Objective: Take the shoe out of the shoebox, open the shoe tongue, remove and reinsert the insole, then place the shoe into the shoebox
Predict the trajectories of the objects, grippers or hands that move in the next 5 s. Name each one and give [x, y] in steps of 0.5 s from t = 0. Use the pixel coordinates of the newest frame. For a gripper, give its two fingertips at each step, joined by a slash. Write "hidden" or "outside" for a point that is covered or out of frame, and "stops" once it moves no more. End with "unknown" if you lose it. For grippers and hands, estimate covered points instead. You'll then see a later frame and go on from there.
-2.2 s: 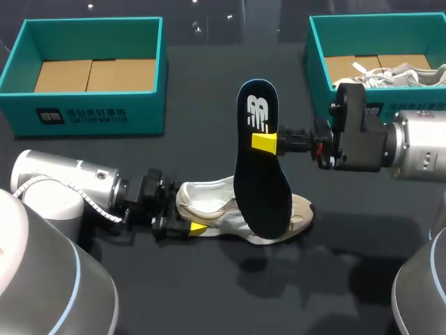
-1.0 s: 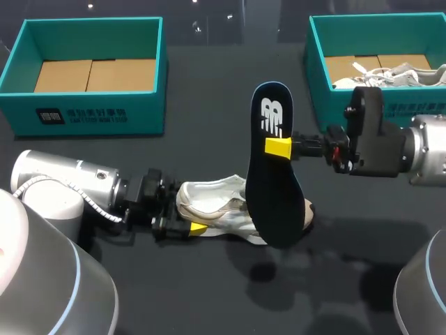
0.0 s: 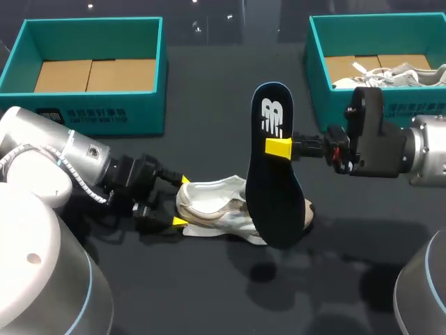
robot's left gripper: [191, 192]/[186, 224] [181, 187]/[171, 220] [181, 185]/[171, 218] [181, 186]/[175, 218] [183, 183]/[177, 214] [186, 185]/[181, 217] [190, 177]/[183, 209] [200, 164]/[193, 197] [218, 163]/[213, 194] [230, 169]/[227, 197] [235, 183]/[233, 199]

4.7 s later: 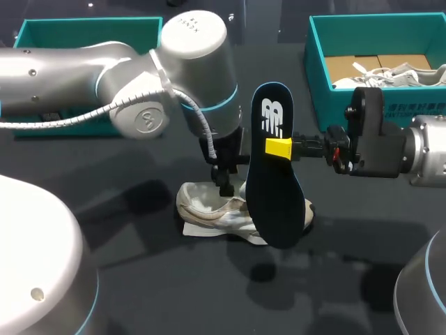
white and beige sneaker: [243, 211] [243, 211] [244, 210] [236, 207] [229, 205] [220, 201] [219, 200] [222, 208] [225, 215] [228, 217] [229, 217]
robot's left gripper: [233, 175]/[230, 197] [236, 187]/[234, 199] [237, 195]/[237, 196] [233, 188]/[233, 189] [228, 189]/[227, 190] [222, 184]/[221, 184] [224, 183]/[223, 184] [226, 194]/[225, 194] [233, 201]/[232, 201] [241, 205]/[240, 205] [263, 202]/[237, 202]

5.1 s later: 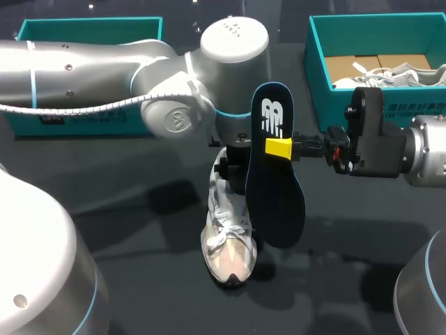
black and blue insole: [275, 168] [275, 168] [275, 168] [275, 168] [275, 168] [277, 166] [281, 162] [287, 145] [293, 129] [296, 116] [286, 115]
robot's left gripper: [269, 197]/[237, 199] [276, 153]/[239, 168] [265, 145]/[231, 164] [266, 123]/[239, 146] [251, 108]/[234, 135] [241, 93]/[233, 124] [238, 87]/[232, 118] [235, 87]/[230, 118] [235, 87]/[229, 119] [235, 87]/[230, 119] [238, 90]/[232, 122]
robot's right gripper: [264, 147]/[264, 146] [264, 147]/[264, 146] [264, 147]/[264, 146] [264, 147]/[264, 146] [264, 147]/[264, 146] [264, 147]/[264, 146] [277, 137]/[277, 137] [303, 113]/[303, 113] [303, 103]/[302, 104] [290, 83]/[289, 84] [283, 82]/[283, 83]

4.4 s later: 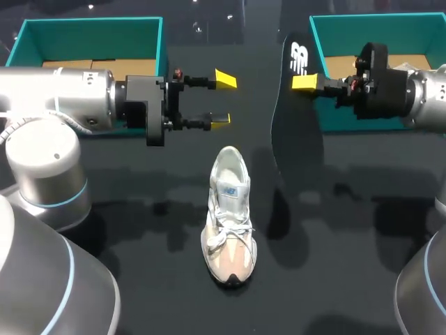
black and blue insole: [298, 117] [288, 115] [278, 114] [268, 113] [259, 115] [254, 114] [252, 112] [243, 110] [227, 111] [208, 113] [203, 114]
robot's left gripper: [235, 87]/[230, 119] [237, 90]/[232, 122] [240, 93]/[234, 125] [244, 97]/[239, 120] [252, 101]/[248, 116] [253, 104]/[251, 113] [254, 109]/[254, 110] [249, 106]/[249, 108] [224, 110]/[223, 112] [205, 111]/[205, 114] [204, 114]/[204, 117]
robot's right gripper: [291, 84]/[291, 85] [287, 82]/[287, 83] [269, 83]/[269, 85] [256, 85]/[256, 87] [247, 88]/[247, 90] [241, 87]/[241, 88] [240, 86]/[240, 88] [245, 81]/[243, 95] [261, 82]/[253, 112] [270, 89]/[262, 118] [271, 90]/[263, 119]

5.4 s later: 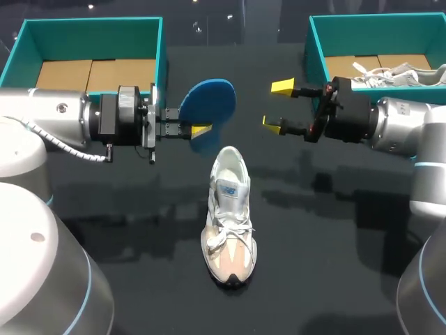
black and blue insole: [208, 113] [207, 111] [206, 108] [206, 106] [211, 120] [219, 128] [222, 130] [225, 129] stops
robot's left gripper: [211, 123]/[211, 126] [211, 122]/[211, 125] [212, 114]/[212, 115] [211, 108]/[211, 108] [217, 113]/[217, 113] [224, 117]/[225, 116] [226, 119]/[227, 117] [227, 116]/[227, 114] stops
robot's right gripper: [271, 90]/[263, 119] [271, 90]/[263, 119] [271, 89]/[263, 119] [271, 89]/[264, 119] [271, 89]/[263, 118] [271, 89]/[263, 118] [270, 91]/[263, 119] [263, 72]/[269, 107] [250, 49]/[271, 88] [234, 29]/[269, 67] [215, 27]/[262, 52]

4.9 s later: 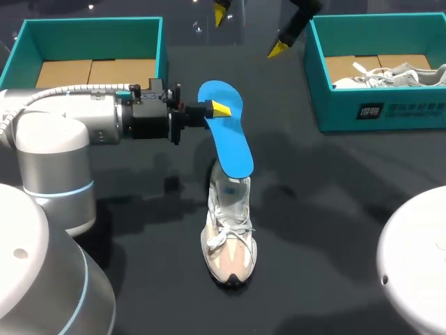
black and blue insole: [226, 129] [226, 129] [226, 129] [226, 129] [226, 129] [226, 129] [226, 129] [226, 129] [226, 129] [226, 128] [223, 118]
robot's left gripper: [229, 115]/[230, 113] [229, 115]/[230, 113] [229, 115]/[230, 113] [230, 115]/[230, 113] [230, 115]/[230, 113] [230, 115]/[230, 113] [230, 115]/[230, 113] [230, 115]/[230, 113] [230, 115]/[230, 113] [230, 115]/[230, 113] [227, 107]/[227, 105]
robot's right gripper: [218, 28]/[264, 55] [201, 29]/[252, 43] [183, 38]/[234, 39] [180, 36]/[231, 37] [201, 36]/[252, 43] [218, 36]/[266, 51] [231, 44]/[274, 65] [239, 59]/[274, 86] [244, 70]/[268, 102] [244, 76]/[259, 109] [246, 82]/[255, 115]

